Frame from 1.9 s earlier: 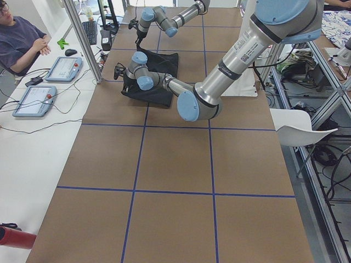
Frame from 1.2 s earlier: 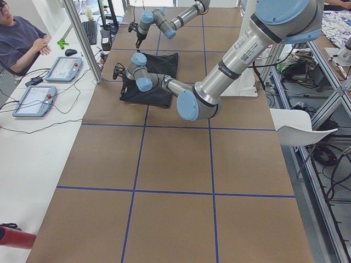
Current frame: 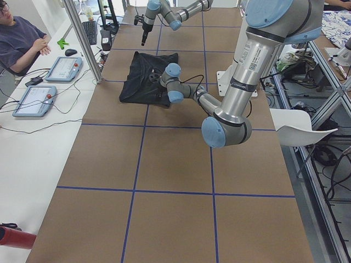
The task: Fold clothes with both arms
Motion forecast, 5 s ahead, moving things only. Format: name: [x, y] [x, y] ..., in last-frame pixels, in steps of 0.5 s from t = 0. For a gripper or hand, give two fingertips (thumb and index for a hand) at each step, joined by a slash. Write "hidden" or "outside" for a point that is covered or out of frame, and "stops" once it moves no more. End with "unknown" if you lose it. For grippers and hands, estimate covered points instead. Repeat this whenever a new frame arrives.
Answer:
black garment: [150, 79] [150, 79] [150, 79] [150, 80] [150, 80] [150, 80] [147, 86] [142, 93] [138, 96] [134, 99] [134, 99]
robot's left gripper: [156, 100]/[159, 88] [160, 105]/[163, 94] [162, 107]/[165, 97] [165, 106]/[167, 99] [168, 106]/[170, 99] [169, 102]/[169, 101] [149, 110]/[149, 110] [118, 121]/[119, 120] [106, 122]/[107, 122] [106, 120]/[113, 113] [108, 120]/[117, 111]
robot's right gripper: [143, 46]/[145, 40] [143, 46]/[145, 40] [143, 47]/[145, 40] [143, 47]/[145, 40] [144, 47]/[145, 40] [144, 47]/[146, 41] [145, 49]/[147, 42] [147, 50]/[148, 44] [149, 53]/[151, 47] [150, 63]/[152, 57] [150, 73]/[152, 67]

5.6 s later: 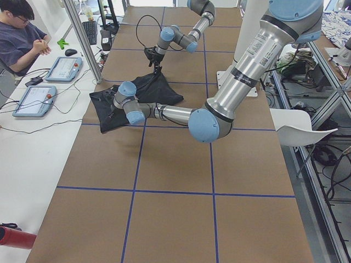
black garment: [134, 100] [134, 100] [134, 100] [135, 99] [137, 97] [139, 94] stops
human hand on the left: [44, 42]/[47, 47] [44, 42]/[47, 46] [38, 36]/[36, 40] [29, 29]/[22, 33] [27, 29]/[20, 32] [24, 29]/[18, 31] [26, 28]/[20, 31] [27, 28]/[24, 30] [28, 28]/[29, 28] [29, 28]/[33, 28] [30, 31]/[36, 32]
human hand on the right: [43, 40]/[42, 45] [43, 40]/[41, 45] [37, 37]/[32, 40] [29, 34]/[22, 35] [30, 37]/[25, 39] [32, 39]/[28, 43] [31, 39]/[28, 42] [31, 36]/[27, 38] [32, 33]/[26, 32] [33, 30]/[25, 28] [32, 30]/[25, 27]
robot's left gripper: [109, 122]/[117, 112] [109, 122]/[118, 112] [109, 123]/[118, 113] [110, 124]/[118, 114] [110, 123]/[118, 114] [110, 123]/[118, 113] [110, 122]/[119, 112] [111, 120]/[119, 111] [120, 112]/[126, 100] [151, 102]/[153, 90] [176, 98]/[175, 86]
robot's right gripper: [154, 75]/[150, 67] [157, 77]/[152, 70] [155, 75]/[153, 72] [153, 73]/[153, 73] [153, 72]/[153, 72] [159, 65]/[159, 65] [164, 64]/[164, 64] [163, 69]/[161, 63] [158, 74]/[157, 67] [153, 68]/[152, 61] [151, 64]/[149, 57]

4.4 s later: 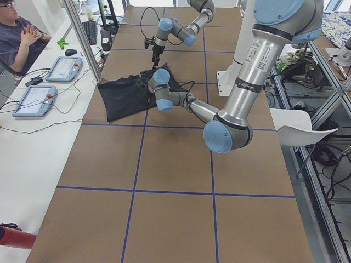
black garment: [141, 93] [141, 93] [141, 93] [141, 93] [141, 92] [147, 92] [155, 92] [163, 92] [165, 95] [167, 97] [168, 98]
human hand on the left: [29, 28]/[32, 27] [30, 30]/[35, 31] [31, 32]/[38, 35] [32, 34]/[41, 39] [33, 35]/[41, 39] [34, 35]/[41, 40] [37, 36]/[42, 41] [38, 36]/[41, 41] [34, 34]/[33, 38] [30, 32]/[25, 35] [29, 31]/[22, 34]
human hand on the right: [33, 30]/[25, 28] [33, 30]/[25, 27] [32, 29]/[26, 26] [32, 29]/[26, 25] [32, 29]/[25, 26] [33, 29]/[27, 26] [35, 27]/[30, 24] [36, 26]/[32, 23] [34, 30]/[30, 29] [33, 34]/[28, 35] [33, 36]/[27, 38]
robot's left gripper: [144, 104]/[147, 92] [172, 98]/[171, 86] [182, 97]/[180, 87] [183, 95]/[181, 87] [185, 93]/[184, 89] [186, 87]/[186, 87] [196, 84]/[196, 84] [209, 86]/[209, 86] [210, 98]/[210, 98] [209, 103]/[209, 103] [209, 97]/[210, 92]
robot's right gripper: [154, 70]/[153, 63] [151, 65]/[150, 58] stops

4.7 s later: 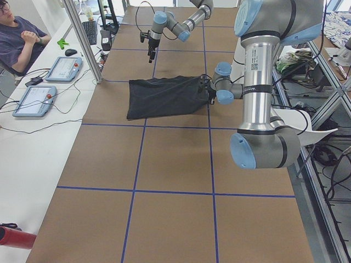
human hand on the left: [29, 32]/[22, 34] [29, 31]/[22, 33] [29, 31]/[23, 33] [30, 32]/[24, 34] [32, 33]/[26, 34] [33, 32]/[31, 33] [36, 31]/[39, 31] [35, 34]/[40, 35] [35, 36]/[40, 38] [34, 33]/[33, 34] [33, 31]/[28, 32]
human hand on the right: [32, 36]/[27, 37] [33, 36]/[28, 39] [33, 37]/[29, 40] [35, 39]/[30, 42] [36, 41]/[32, 44] [36, 37]/[32, 37] [35, 29]/[30, 26] [34, 31]/[28, 31] [32, 33]/[26, 36] [35, 35]/[29, 38] [37, 37]/[32, 39]
robot's left gripper: [209, 102]/[209, 102] [210, 97]/[211, 88] [208, 104]/[210, 92] [208, 106]/[209, 96] [208, 102]/[208, 101] stops
robot's right gripper: [150, 63]/[149, 57] [152, 64]/[152, 58] [156, 67]/[156, 61] [157, 67]/[156, 61] [159, 69]/[159, 63] [174, 74]/[173, 68] [189, 79]/[187, 72] [196, 82]/[194, 74] [199, 84]/[197, 78] stops

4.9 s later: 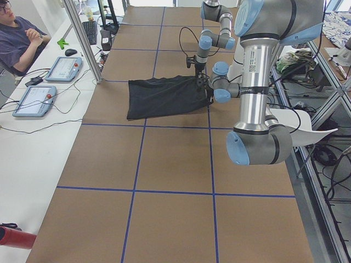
human hand on the left: [33, 30]/[27, 31] [37, 34]/[35, 36] [41, 37]/[44, 41] [43, 39]/[48, 44] stops
robot's left gripper: [208, 100]/[208, 100] [208, 100]/[208, 100] [208, 100]/[208, 100] [208, 100]/[208, 100] [207, 100]/[207, 100] [207, 100]/[207, 100] [208, 100]/[208, 100] [207, 99]/[207, 99] [207, 97]/[207, 97] [205, 91]/[205, 91] [209, 77]/[209, 76]
robot's right gripper: [197, 84]/[196, 79] [197, 80]/[196, 79] [196, 79]/[196, 78] [198, 79]/[196, 73] [200, 79]/[199, 72] [203, 81]/[202, 75] [203, 82]/[202, 76] [201, 81]/[201, 78] [197, 76]/[197, 76] [193, 71]/[193, 71] [199, 61]/[199, 61]

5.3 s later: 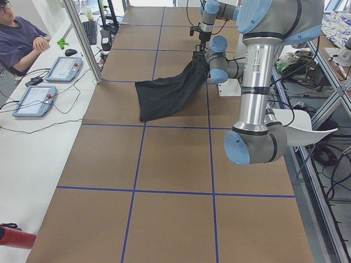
black garment: [171, 93] [166, 95] [161, 97] [157, 98] [152, 99] [150, 100] stops
robot's left gripper: [205, 73]/[205, 73] [180, 77]/[180, 77] [150, 88]/[150, 88] [135, 97]/[135, 97] [131, 104]/[131, 104] [130, 110]/[131, 108] [126, 112]/[132, 102] [130, 109]/[138, 99] [130, 120]/[137, 109] [129, 150]/[137, 135] [144, 180]/[152, 162]
robot's right gripper: [200, 58]/[200, 58] [184, 60]/[184, 59] [161, 64]/[161, 63] [144, 66]/[144, 66] [136, 68]/[136, 68] [132, 72]/[134, 69] [130, 70]/[135, 64] [135, 58]/[138, 51] [144, 35]/[144, 28] [157, 14]/[155, 8] [173, 4]/[172, 0]

